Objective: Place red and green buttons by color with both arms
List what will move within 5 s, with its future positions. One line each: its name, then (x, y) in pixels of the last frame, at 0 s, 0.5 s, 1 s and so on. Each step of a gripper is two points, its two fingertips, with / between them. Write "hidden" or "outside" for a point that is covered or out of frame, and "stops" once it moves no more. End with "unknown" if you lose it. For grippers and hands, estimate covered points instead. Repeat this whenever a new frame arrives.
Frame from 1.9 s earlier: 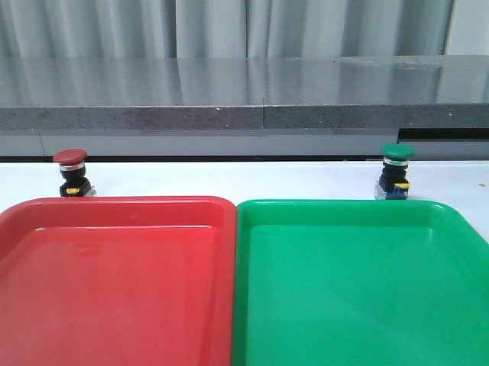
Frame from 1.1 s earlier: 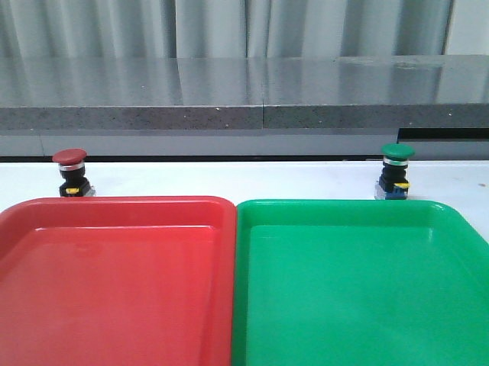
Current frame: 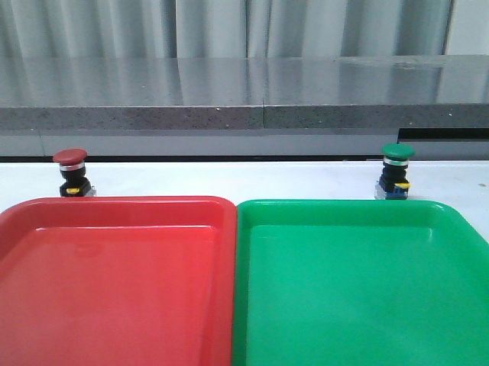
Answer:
red push button: (74, 180) (74, 180) (74, 180) (74, 180) (74, 180) (75, 180) (74, 156) (76, 134) (87, 169) (92, 206) (93, 221)
robot's left gripper: outside outside outside/(3, 72) (38, 123)/(98, 118) (69, 168)/(122, 165) (79, 174)/(113, 172) (82, 163)/(107, 162) (65, 116)/(92, 110) (88, 172)/(117, 163) (94, 197)/(123, 188) (96, 220)/(125, 212)

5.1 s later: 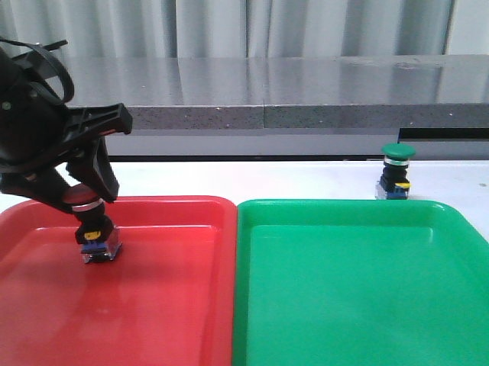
robot's left gripper: (95, 221)/(127, 212) (97, 230)/(152, 217) (85, 156)/(139, 146) outside outside outside stops

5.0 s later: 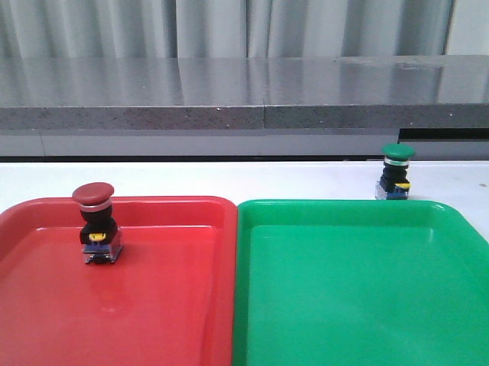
robot's right gripper: outside outside outside outside outside outside outside (482, 43)/outside (401, 87)/(458, 96) (363, 142)/(414, 147) (365, 176)/(405, 180)

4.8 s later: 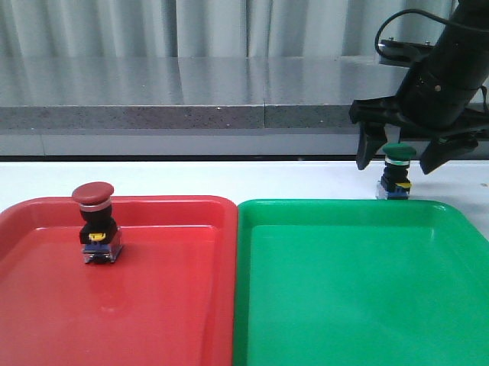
green push button: (395, 176) (399, 171) (396, 179) (388, 197) (380, 215) (376, 220) stops
robot's right gripper: (360, 173)/(410, 178) (372, 177)/(399, 179) (377, 127)/(406, 130) (362, 158)/(396, 163) (347, 201)/(380, 207) (343, 217)/(376, 223) (332, 219)/(394, 229) (351, 103)/(416, 114) outside outside outside

